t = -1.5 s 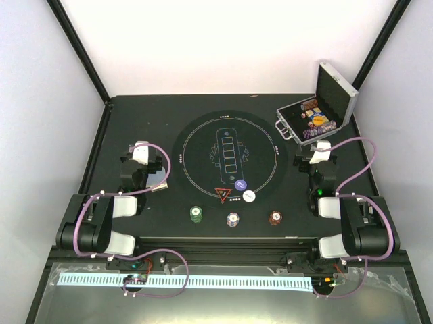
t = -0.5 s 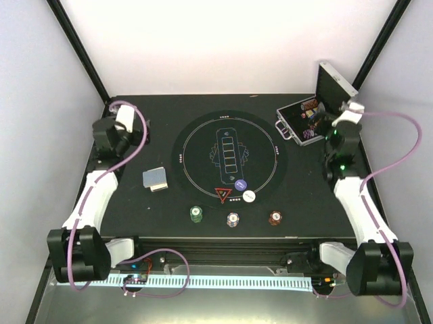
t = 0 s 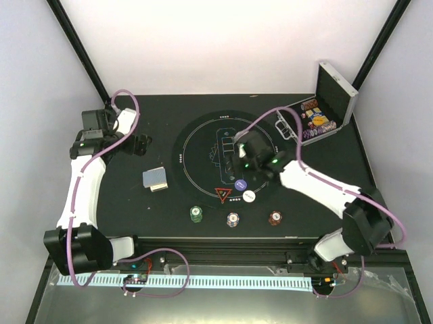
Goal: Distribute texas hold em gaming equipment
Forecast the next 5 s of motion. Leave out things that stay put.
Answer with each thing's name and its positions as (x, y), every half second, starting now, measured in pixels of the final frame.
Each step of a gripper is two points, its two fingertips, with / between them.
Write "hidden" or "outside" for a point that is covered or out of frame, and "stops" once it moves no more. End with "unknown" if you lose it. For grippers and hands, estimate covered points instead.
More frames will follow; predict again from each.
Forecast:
red triangular all-in marker: (223, 194) (223, 194) (223, 194) hidden hidden hidden (190, 163) stops
left gripper: (145, 150)/(150, 140) (145, 155)/(151, 145) stops
right gripper: (228, 162)/(233, 174) (224, 176)/(231, 186) (220, 191)/(229, 198) (215, 189)/(222, 196) (197, 173)/(205, 180) (192, 165)/(200, 172) (226, 179)/(234, 187) (235, 181)/(243, 190) stops

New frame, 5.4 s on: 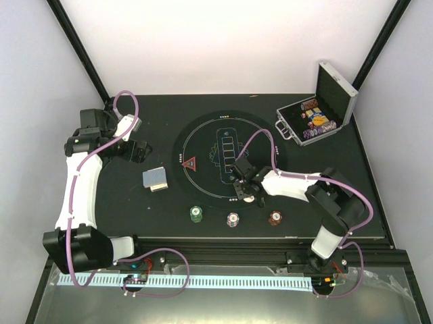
white round dealer button: (249, 196) (249, 196) (249, 196) (249, 196) hidden hidden hidden (259, 191) hidden hidden hidden
right gripper: (237, 185)/(244, 192) (225, 168)/(233, 175) (221, 133)/(231, 138) (223, 142)/(233, 150) (237, 195)/(247, 203) (240, 194)/(250, 202) (247, 187)/(256, 195) (239, 183)/(248, 191) (202, 201)/(213, 211) (182, 212)/(194, 221) (186, 211)/(196, 220)

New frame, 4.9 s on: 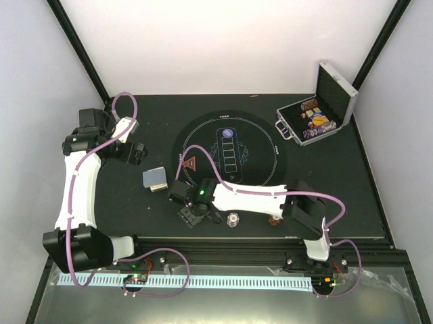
left gripper: (142, 161)/(147, 151) (141, 161)/(146, 151) (141, 163)/(146, 153) (140, 165)/(145, 155) stops
right gripper: (186, 211)/(196, 220) (189, 211)/(198, 219) (188, 209)/(197, 217) (189, 193)/(199, 201) (191, 176)/(200, 184) (192, 160)/(202, 167) (191, 159)/(202, 166) (189, 181)/(201, 189) (188, 205)/(199, 214) (188, 212)/(198, 220) (194, 199)/(204, 207)

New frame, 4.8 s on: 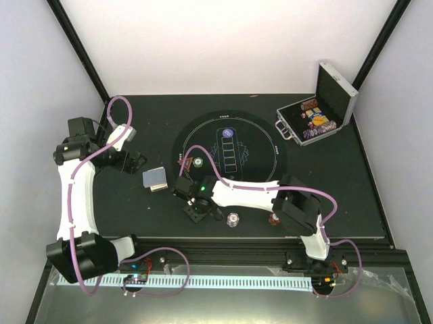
right gripper: (189, 211)/(198, 219) (205, 176)/(214, 183) (221, 142)/(231, 147) (228, 137)/(239, 141) (226, 134)/(237, 138) (223, 136)/(234, 141) (208, 167)/(219, 174) (186, 212)/(197, 221) stops

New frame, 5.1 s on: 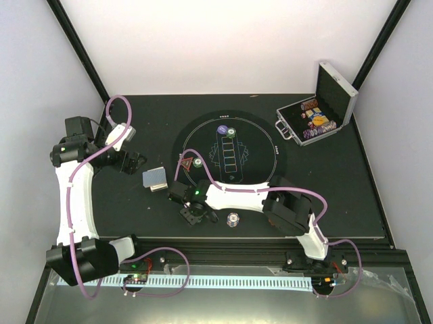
right gripper: (187, 212)/(198, 221) (188, 212)/(198, 221) (189, 211)/(198, 219) (212, 186)/(221, 193) (224, 183)/(233, 191) (236, 181)/(246, 189) (221, 190)/(230, 200) (223, 213)/(234, 222) (225, 214)/(235, 222) (222, 210)/(231, 218) (205, 194)/(214, 202)

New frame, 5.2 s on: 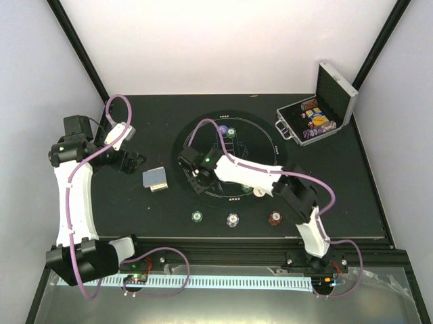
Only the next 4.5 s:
purple and white poker chips: (233, 220) (233, 220) (233, 220) (233, 220) hidden hidden hidden hidden (233, 149) (245, 141)
right gripper: (192, 182)/(201, 190) (191, 175)/(200, 183) (191, 176)/(201, 184) (206, 195)/(216, 204) (219, 210)/(229, 219) (224, 213)/(235, 222) (225, 213)/(235, 222) (220, 195)/(229, 202) (227, 145)/(238, 149) (239, 139)/(250, 141)

